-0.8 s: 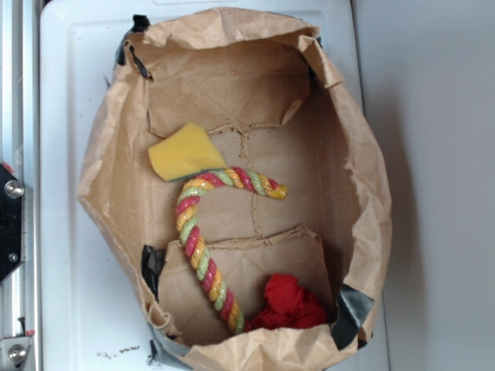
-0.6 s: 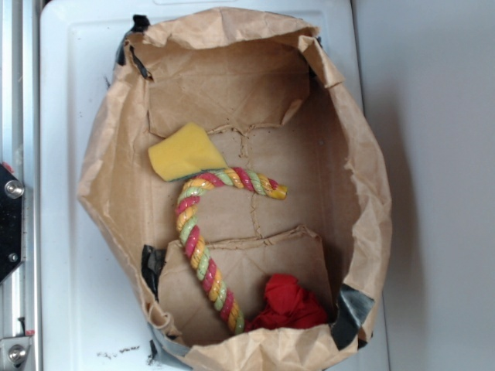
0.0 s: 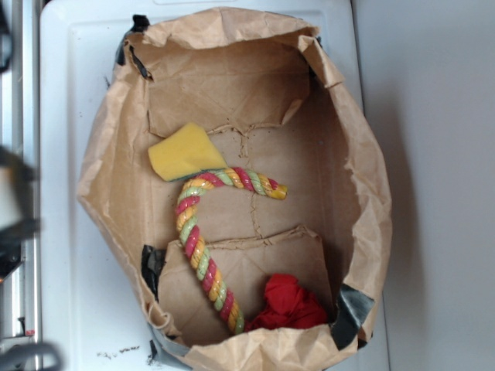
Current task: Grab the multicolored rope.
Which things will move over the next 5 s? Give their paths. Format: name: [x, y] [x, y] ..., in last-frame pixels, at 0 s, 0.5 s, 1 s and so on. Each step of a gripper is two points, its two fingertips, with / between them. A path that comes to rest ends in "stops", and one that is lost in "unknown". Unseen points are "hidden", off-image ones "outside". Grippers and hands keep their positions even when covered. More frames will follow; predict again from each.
robot's right gripper: [28, 139]/[32, 263] [194, 95]/[192, 202] [278, 126]/[228, 203] [282, 185]/[214, 233] [276, 202]/[207, 250] [276, 202]/[207, 249] [295, 188]/[230, 229] [295, 211]/[231, 243] [283, 247]/[216, 271] [265, 251]/[198, 275] [272, 284]/[207, 306]

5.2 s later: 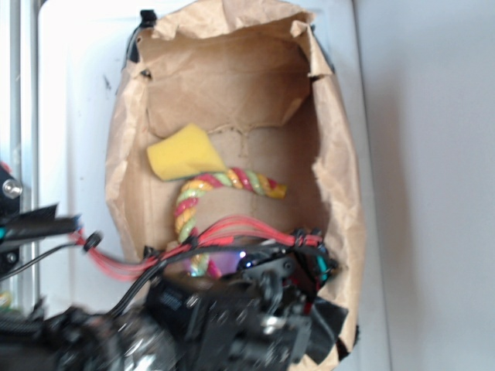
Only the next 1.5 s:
multicolored rope: [210, 233] [209, 234] [202, 239] [197, 243]
robot's right gripper: [261, 306]/[197, 328] [241, 317]/[194, 335] [236, 286]/[206, 302] [243, 207]/[219, 232]

